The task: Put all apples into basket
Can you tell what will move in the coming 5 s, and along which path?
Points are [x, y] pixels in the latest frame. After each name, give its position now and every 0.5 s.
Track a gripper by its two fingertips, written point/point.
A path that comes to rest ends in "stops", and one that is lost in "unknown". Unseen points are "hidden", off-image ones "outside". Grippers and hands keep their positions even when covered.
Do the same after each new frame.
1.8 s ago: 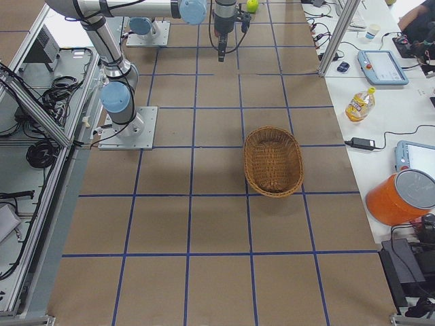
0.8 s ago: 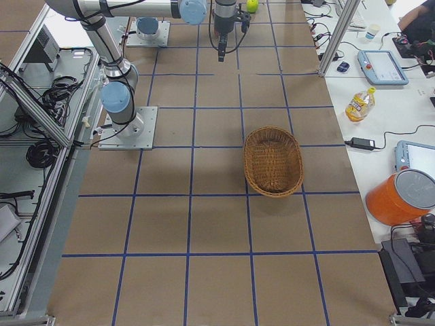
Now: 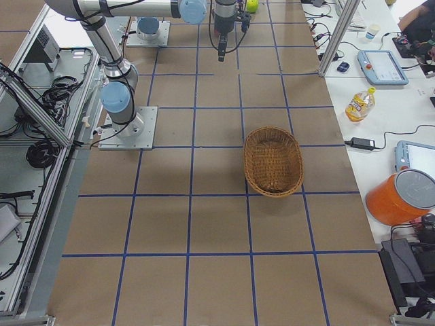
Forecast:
red apple: hidden hidden hidden [241, 63] [242, 70] [243, 71] [243, 71] [243, 71] [243, 71] [245, 69] [249, 70]
dark purple apple: hidden hidden hidden hidden hidden hidden hidden [217, 13] [217, 13] [221, 9] [224, 5]
robot's left gripper: [221, 23]/[223, 30] [223, 22]/[225, 28] [238, 31]/[243, 37] [239, 59]/[243, 65] [245, 57]/[251, 64] [253, 13]/[256, 19] outside outside/[223, 5] [220, 9]/[219, 14] [219, 11]/[219, 17] [227, 5]/[227, 11]
robot's right gripper: [223, 44]/[222, 58] [223, 47]/[221, 61] [223, 51]/[222, 64] [223, 55]/[222, 67] [231, 61]/[230, 74] [239, 56]/[237, 69] [242, 53]/[239, 64] [243, 57]/[240, 68] [242, 62]/[238, 72] [242, 65]/[239, 74] [247, 62]/[244, 70]

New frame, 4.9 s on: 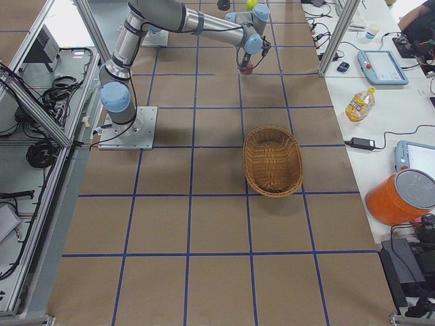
red apple: [247, 68] [257, 80] [265, 113] [273, 149] [279, 178] [278, 179] stops
dark purple apple: [224, 5] hidden hidden hidden [243, 69] hidden hidden hidden [243, 69] stops
robot's left gripper: [225, 5]/[225, 11] [236, 21]/[239, 26] [242, 47]/[247, 52] [241, 61]/[245, 66] [246, 60]/[250, 66] [257, 21]/[261, 28] outside/[255, 0] outside/[250, 1] [249, 0]/[248, 7] [250, 3]/[250, 9] [252, 4]/[252, 9]
robot's right gripper: [245, 64]/[242, 72] [256, 72]/[252, 81] [263, 116]/[263, 127] [272, 160]/[276, 173] [274, 174]/[279, 187] [267, 169]/[273, 186] [261, 134]/[266, 151] [257, 81]/[262, 95] [251, 53]/[253, 65] [253, 52]/[254, 64] [248, 59]/[248, 70]

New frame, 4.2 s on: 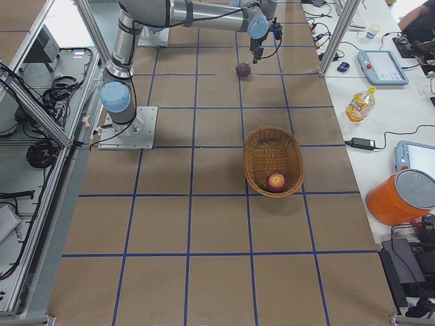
dark purple apple: [243, 69] [243, 69] [243, 69] [244, 68] [245, 66] [251, 85] [260, 115] [269, 145] [271, 157] [272, 163] [273, 165]
green apple: hidden hidden [252, 5] [254, 5] [256, 4] [256, 17] [254, 37] [252, 56] [248, 66] hidden hidden
robot's left gripper: [249, 1]/[249, 7] [251, 4]/[251, 9] [253, 3]/[252, 9] [253, 3]/[253, 8] [255, 2]/[255, 7] [260, 6]/[261, 11] [259, 26]/[263, 32] [248, 54]/[254, 61] [245, 62]/[250, 70] [255, 34]/[260, 42] outside/[248, 2]
robot's right gripper: [251, 51]/[254, 63] [251, 55]/[252, 66] [247, 62]/[247, 73] [246, 64]/[245, 74] [246, 65]/[245, 74] [256, 64]/[255, 74] [265, 101]/[267, 113] [271, 141]/[275, 155] [272, 154]/[277, 167] [266, 160]/[271, 177] [263, 149]/[269, 166]

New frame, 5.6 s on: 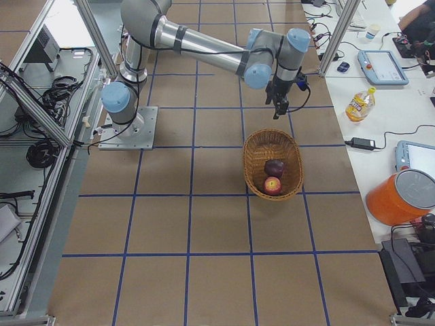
green apple: hidden [245, 70] [245, 70] [245, 70] [245, 70] [250, 73] [256, 78] [263, 83] [266, 103] [269, 124] [269, 143]
robot's right gripper: [267, 96]/[274, 109] [260, 61]/[261, 74] [256, 55]/[254, 67] [252, 58]/[251, 69] [249, 63]/[247, 74] [247, 66]/[245, 76] [252, 60]/[249, 69] [265, 75]/[262, 87] [268, 113]/[268, 127] [271, 131]/[273, 145] [271, 134]/[273, 149]

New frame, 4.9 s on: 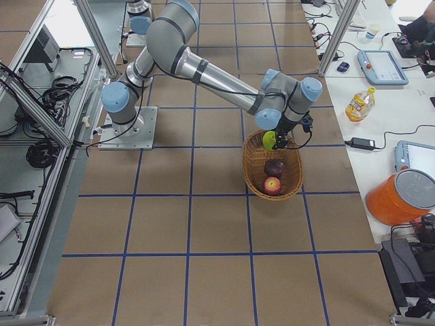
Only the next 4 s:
green apple: [271, 141] [263, 151] [258, 158] stops
robot's right gripper: [271, 134]/[274, 148] [270, 132]/[272, 148] [267, 114]/[270, 131] [255, 71]/[256, 86] [238, 33]/[236, 46] [232, 38]/[231, 50] [229, 41]/[227, 55] stops

